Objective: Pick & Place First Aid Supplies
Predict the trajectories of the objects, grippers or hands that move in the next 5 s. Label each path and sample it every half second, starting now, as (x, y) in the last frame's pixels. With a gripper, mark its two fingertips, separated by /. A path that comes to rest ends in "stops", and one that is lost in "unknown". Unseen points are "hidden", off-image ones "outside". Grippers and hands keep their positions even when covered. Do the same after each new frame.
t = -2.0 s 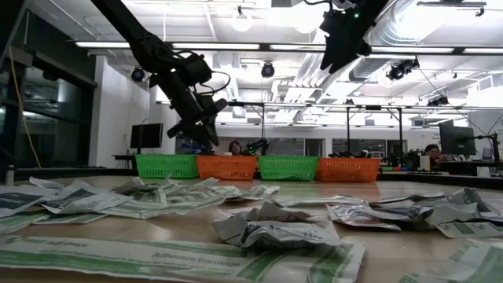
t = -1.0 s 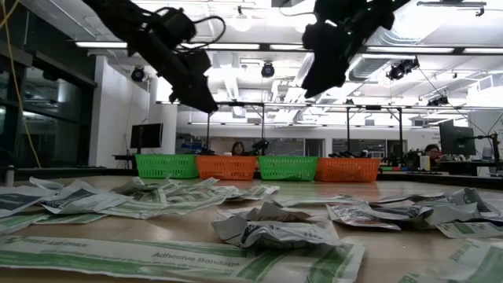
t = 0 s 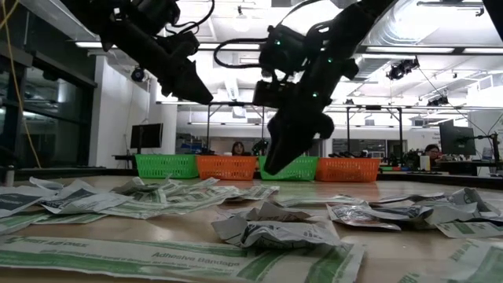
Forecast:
small adhesive bandage packet: (266, 190) (271, 182) (276, 173) (281, 165) (302, 155) (324, 144) (346, 134) (348, 148) (348, 158) hidden hidden
robot's left gripper: (209, 102)/(213, 99) (209, 102)/(213, 99) (209, 102)/(213, 99) (209, 94)/(212, 90) (204, 67)/(207, 63) (202, 59)/(204, 54) (202, 59)/(204, 54) (202, 59)/(204, 54) (202, 59)/(204, 55) (202, 59)/(204, 55) (198, 66)/(201, 62)
robot's right gripper: (269, 174)/(265, 171) (272, 199)/(270, 195) (274, 201)/(274, 200) (283, 160)/(283, 160) (314, 95)/(314, 95) (342, 102)/(342, 102) (346, 137)/(346, 137) (348, 154)/(348, 154) (345, 154)/(349, 154) (349, 157)/(358, 157) (344, 141)/(358, 142)

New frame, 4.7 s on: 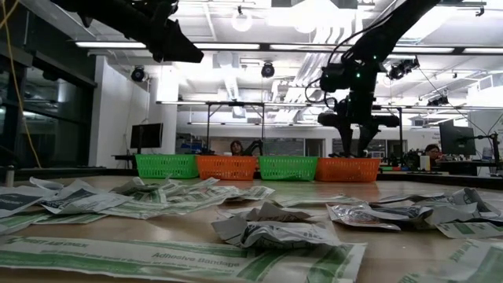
small adhesive bandage packet: (170, 187) (170, 187) (170, 187) (170, 187) (170, 187) (170, 187) (169, 187) (172, 185) (196, 175) (232, 140) (270, 76)
robot's left gripper: (201, 60)/(203, 56) (191, 82)/(192, 77) (179, 129)/(178, 123) (174, 167)/(174, 160) (167, 188)/(168, 182) (170, 188)/(172, 179) (169, 189)/(170, 185) (172, 186)/(172, 186) (193, 168)/(193, 168) (229, 125)/(229, 125) (262, 59)/(262, 59)
robot's right gripper: (347, 154)/(359, 154) (340, 132)/(353, 134) (324, 106)/(333, 111) (321, 85)/(327, 91) (318, 80)/(322, 87) (318, 79)/(321, 86) (318, 79)/(321, 86) (320, 80)/(323, 87) (319, 79)/(322, 86) (317, 73)/(318, 81) (306, 53)/(304, 63)

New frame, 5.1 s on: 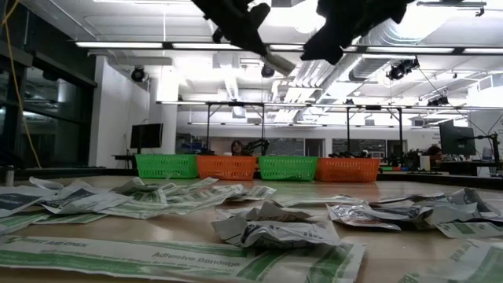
small adhesive bandage packet: (278, 63) (284, 52) (284, 52) (293, 64) (303, 77) (329, 114) (336, 145) (341, 153) hidden hidden hidden
robot's left gripper: (264, 52)/(264, 52) (270, 41)/(270, 41) (271, 42)/(271, 42) (271, 42)/(271, 42) (267, 38)/(272, 38) (243, 44)/(247, 45) (247, 61)/(248, 60) (250, 60)/(248, 57) (246, 62)/(243, 59) (239, 71)/(237, 67) (236, 76)/(234, 71)
robot's right gripper: (302, 49)/(300, 58) (291, 56)/(291, 63) (287, 56)/(288, 60) (288, 59)/(288, 59) (302, 79)/(302, 79) (342, 122)/(342, 122) (347, 152)/(347, 152) (352, 157)/(352, 157) (350, 155)/(352, 153) (336, 132)/(340, 132) (327, 100)/(331, 102)

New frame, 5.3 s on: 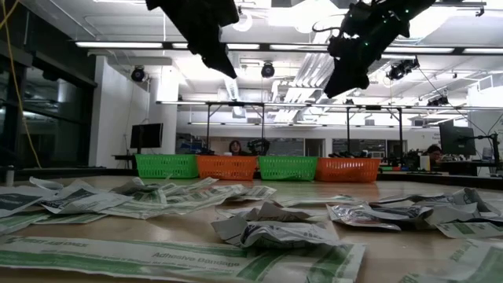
green and white bandage packet: (193, 187) (193, 187) (193, 187) (193, 187) (193, 187) (193, 187) (191, 188) (191, 185) (192, 182) (218, 148) (251, 106)
robot's left gripper: (235, 78)/(233, 72) (232, 94)/(231, 87) (215, 127)/(214, 119) (202, 153)/(195, 140) (206, 182)/(198, 169) (211, 183)/(204, 170) (210, 191)/(203, 179) (209, 189)/(207, 184) (207, 179)/(207, 179) (238, 115)/(238, 115) (268, 80)/(268, 80)
robot's right gripper: (324, 93)/(327, 97) (313, 80)/(314, 87) (313, 75)/(311, 82) stops

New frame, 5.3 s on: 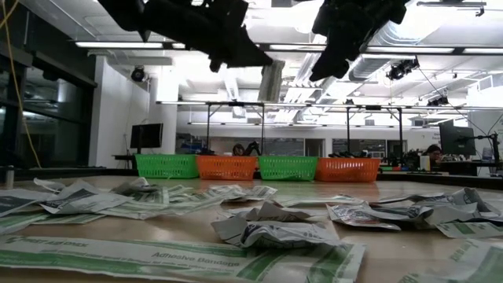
green and white bandage packet: (271, 81) (275, 63) (278, 46) (279, 46) (279, 46) (296, 79) (321, 106) (338, 130) (343, 150) hidden hidden
robot's left gripper: (272, 60)/(272, 60) (271, 34)/(271, 34) (272, 27)/(272, 27) (272, 26)/(272, 26) (271, 29)/(273, 28) (255, 35)/(263, 32) (245, 44)/(249, 41) (237, 51)/(239, 47) (229, 51)/(227, 46) (225, 58)/(221, 53) (224, 54)/(219, 49)
robot's right gripper: (312, 72)/(310, 80) (294, 44)/(290, 53) (280, 46)/(277, 55) (277, 56)/(277, 57) (276, 59)/(276, 60) (298, 91)/(298, 91) (335, 116)/(335, 116) (348, 139)/(348, 139) (354, 154)/(354, 154) (363, 160)/(363, 160) (359, 155)/(360, 153)

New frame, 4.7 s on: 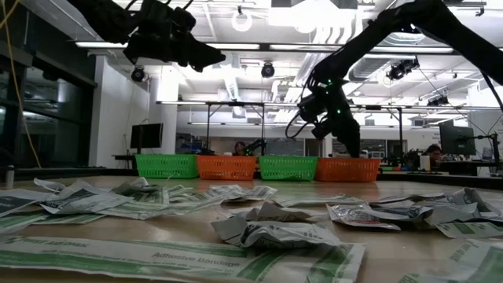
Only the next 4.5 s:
flat white sachet: (392, 201) (392, 201) (392, 201) (392, 201) (392, 201) (392, 201) (392, 201) (392, 201) (392, 202) (378, 199)
robot's left gripper: (225, 56)/(220, 51) (223, 55)/(218, 50) (216, 61)/(209, 55) (202, 62)/(195, 56) (195, 83)/(185, 76) (177, 70)/(171, 61) (179, 41)/(174, 29) (166, 19)/(161, 3) (163, 18)/(159, 3) (163, 21)/(158, 6)
robot's right gripper: (362, 160)/(362, 160) (349, 144)/(351, 142) (309, 110)/(313, 111) (285, 84)/(288, 90) (260, 92)/(263, 100) (315, 111)/(317, 120) (387, 106)/(385, 122) (399, 167)/(389, 174) (405, 218)/(394, 215) (388, 218)/(384, 209)

